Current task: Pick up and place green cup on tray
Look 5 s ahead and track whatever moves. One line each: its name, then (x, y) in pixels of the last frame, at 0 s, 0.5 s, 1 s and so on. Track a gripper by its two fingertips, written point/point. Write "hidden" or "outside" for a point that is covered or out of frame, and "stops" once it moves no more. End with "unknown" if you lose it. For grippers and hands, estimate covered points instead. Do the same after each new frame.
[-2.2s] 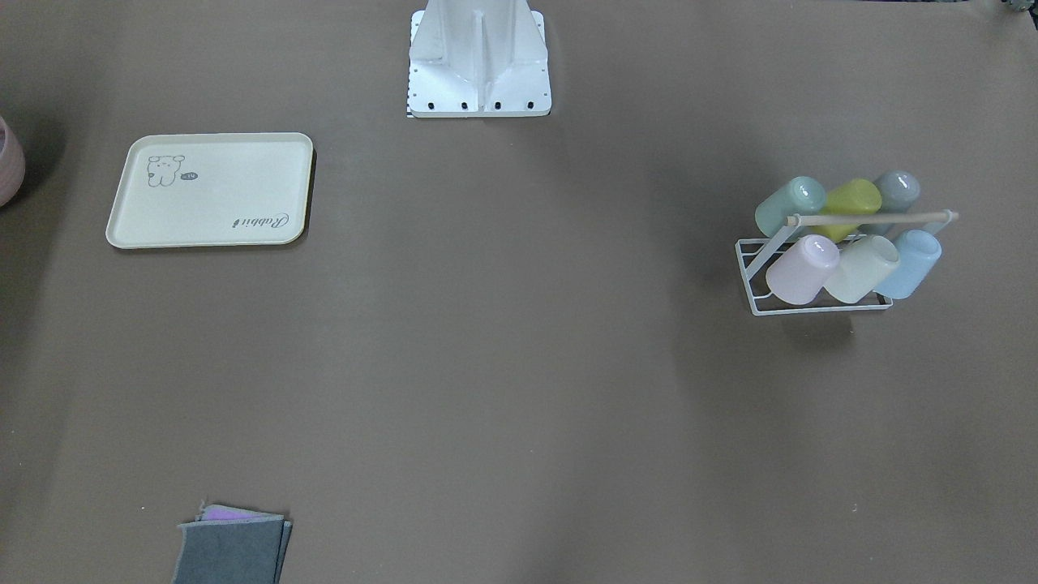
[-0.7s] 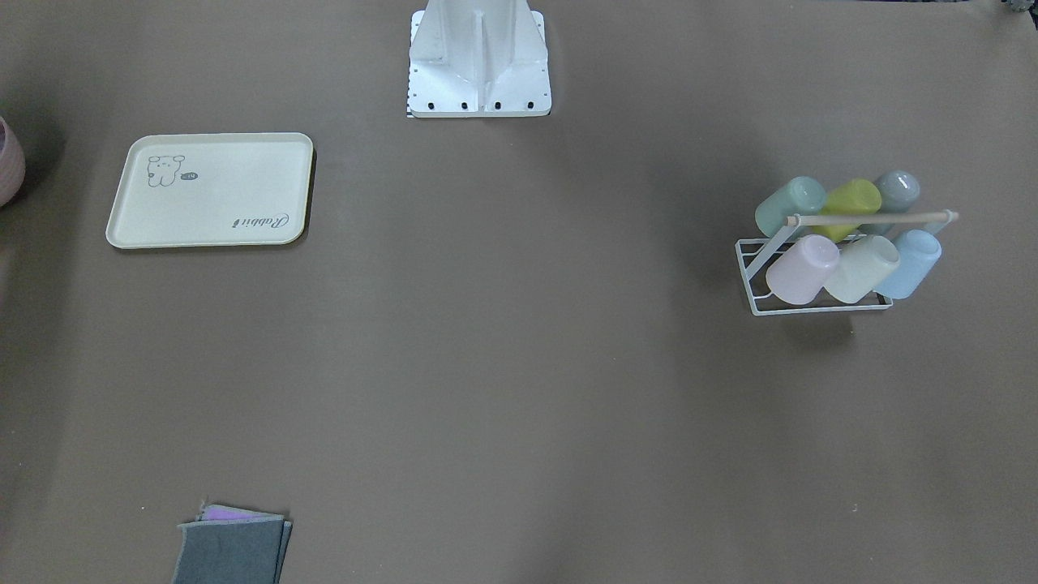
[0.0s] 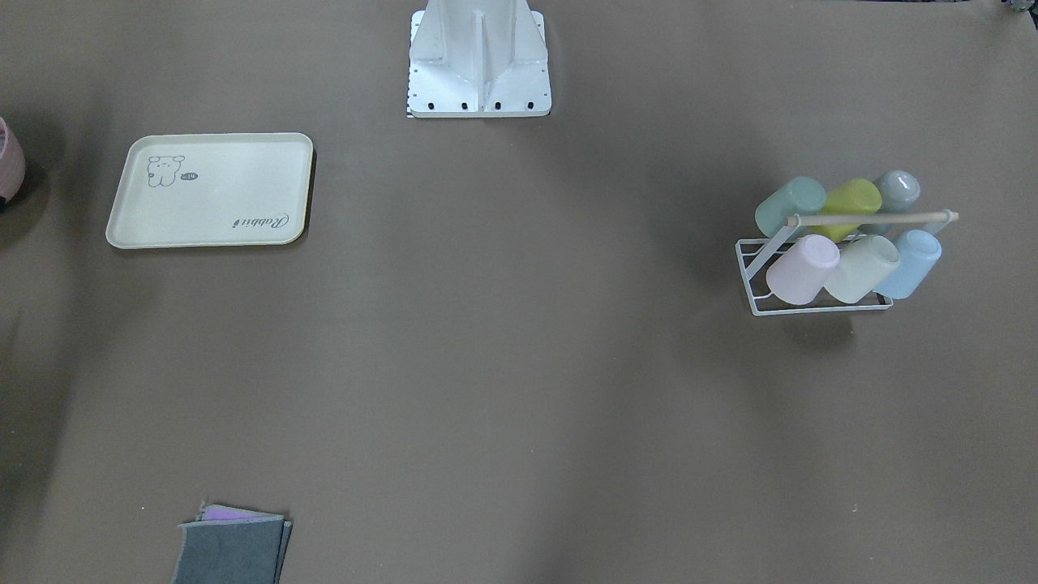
robot's left gripper: outside (1024, 196)/(957, 200) (967, 188)/(900, 190) (910, 174)/(843, 171) (815, 143)/(753, 143) (761, 125)/(702, 127) (744, 119)/(685, 121) (744, 115)/(688, 116) (771, 130)/(718, 124) (791, 142)/(755, 131) (791, 150)/(786, 134)
robot's right gripper: outside (58, 213)/outside (104, 208)/(41, 218) (119, 198)/(59, 204) (118, 192)/(59, 196) (132, 193)/(74, 196) (145, 203)/(91, 199) (151, 203)/(101, 199) (145, 202)/(113, 200) stops

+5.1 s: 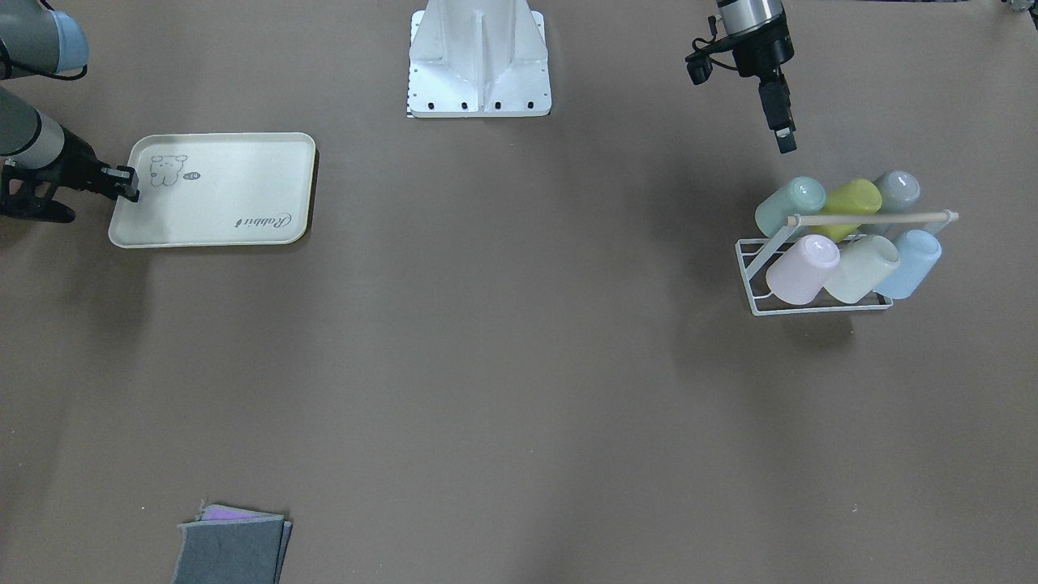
cream rabbit tray: (214, 190) (216, 194) (218, 199) (224, 197) (231, 194) (230, 188) (219, 187) (227, 190) (235, 194) (243, 198) (294, 205)
robot's left gripper: (790, 152)/(790, 134) (778, 160)/(805, 136) (770, 166)/(809, 141) (752, 176)/(798, 156) (750, 190)/(798, 171) (753, 194)/(801, 175) (759, 196)/(806, 177) (764, 203)/(811, 183) (758, 208)/(805, 188) stops
robot's right gripper: (139, 200)/(118, 198) (132, 197)/(129, 197) (132, 198)/(129, 197) (134, 197)/(131, 197) (142, 190)/(139, 190) (138, 186)/(136, 187) (125, 181)/(122, 181) (122, 178)/(119, 178) (123, 178)/(120, 178) (139, 188)/(137, 189) (180, 225)/(178, 226)

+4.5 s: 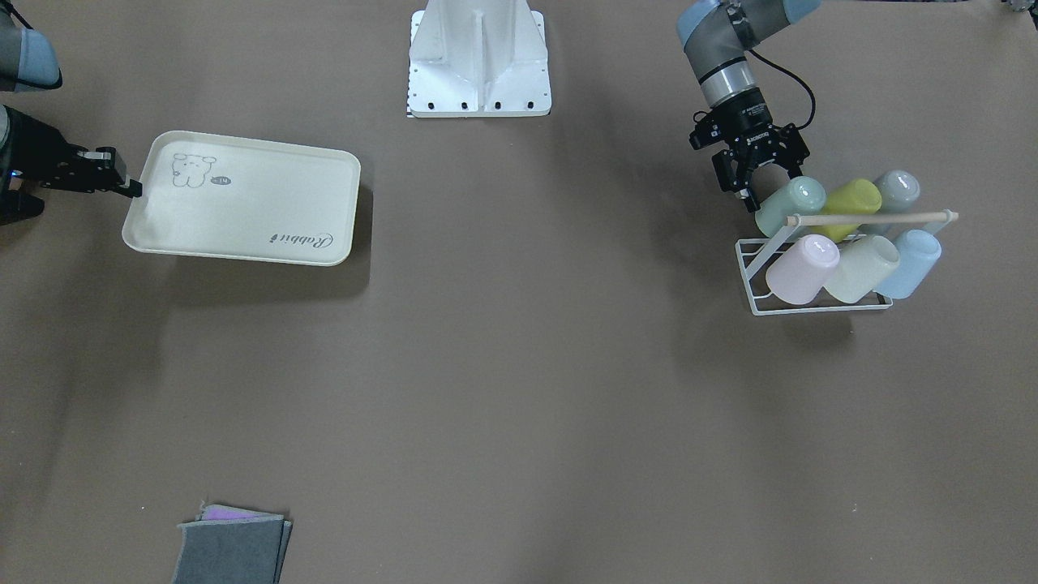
cream rabbit tray: (243, 198) (297, 206) (351, 214) (406, 218) (462, 220) (501, 224) (505, 235) stops
robot's left gripper: (758, 211)/(801, 192) (761, 211)/(803, 192) (761, 213)/(804, 193) (764, 217)/(807, 197) (772, 222)/(815, 201) (771, 223)/(811, 204) (769, 224)/(808, 206) (770, 223)/(807, 206) (771, 222)/(807, 205) (780, 219)/(816, 202) (788, 209)/(825, 191)
robot's right gripper: (140, 190)/(138, 190) (184, 226)/(182, 227) (240, 225)/(237, 226) (307, 222)/(304, 223) (372, 227)/(370, 228) (415, 218)/(413, 219) (426, 220)/(411, 225) (429, 215)/(381, 230) (365, 212)/(315, 231) (293, 194)/(244, 214) (206, 167)/(154, 190)

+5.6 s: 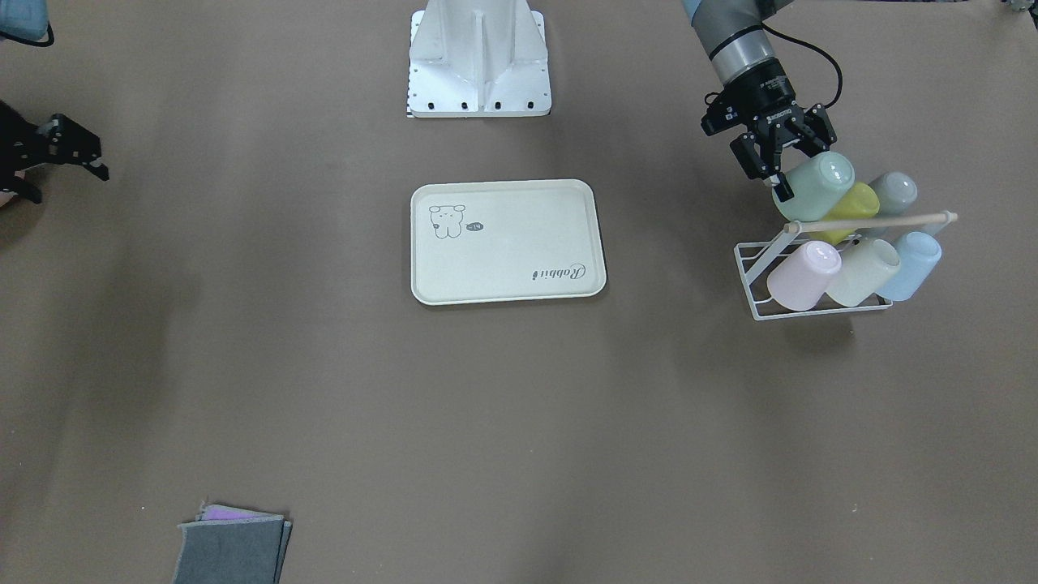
mint green cup: (814, 187) (812, 175) (803, 164) (723, 168) (648, 174) (601, 187) (563, 201) (555, 219) (543, 231) (531, 237) (524, 240)
robot's left gripper: (797, 196)/(836, 178) (814, 178)/(851, 162) (786, 170)/(811, 165) (726, 167)/(713, 174) (655, 178)/(622, 179) (599, 193)/(561, 188) (577, 211)/(538, 202) (574, 229)/(536, 220) (564, 236)/(526, 227) (549, 244)/(512, 235) (538, 248)/(501, 239)
robot's right gripper: (83, 180)/(17, 201) outside outside outside outside outside outside outside outside outside outside

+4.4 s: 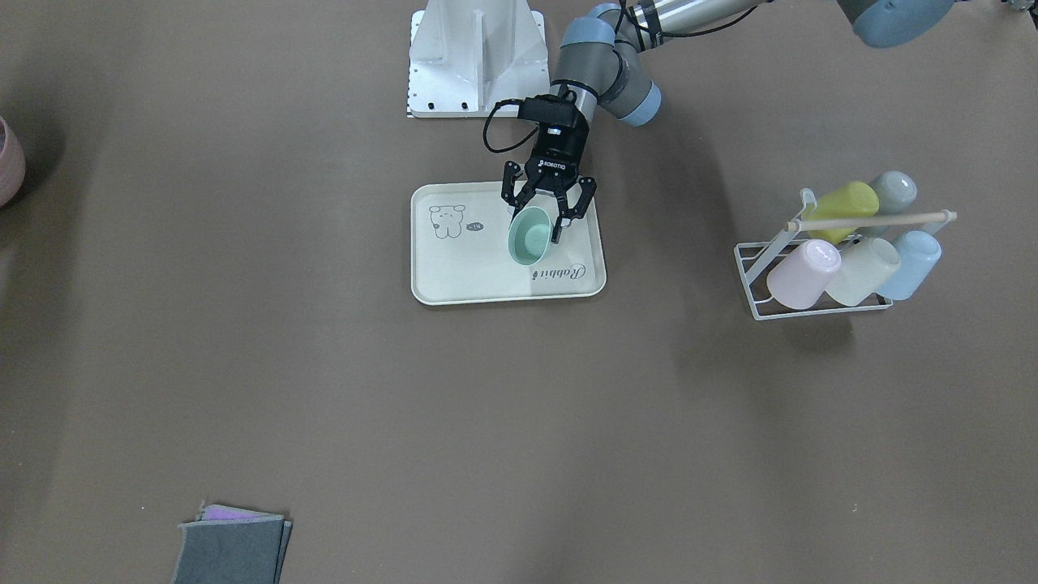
mint green cup: (532, 237) (526, 240) (519, 242) stops
robot's left gripper: (552, 242)/(514, 234) (541, 247)/(504, 238) stops

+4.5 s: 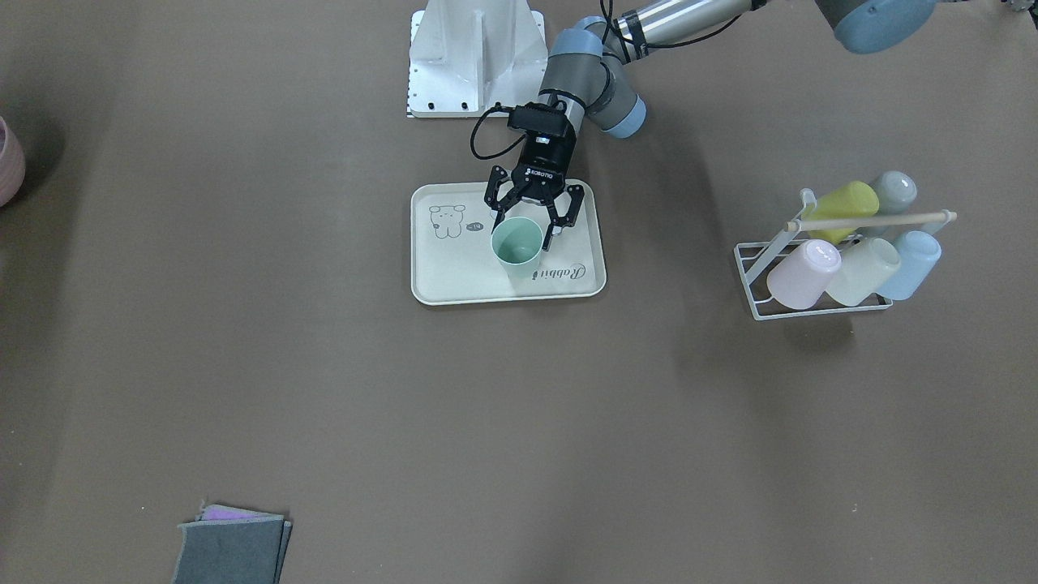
robot's left gripper: (543, 250)/(496, 238) (547, 251)/(498, 238) (555, 237)/(500, 219) (569, 217)/(511, 196) (590, 224)/(528, 200) (650, 278)/(582, 248) (786, 324)/(709, 293) (991, 311)/(915, 290) outside outside outside

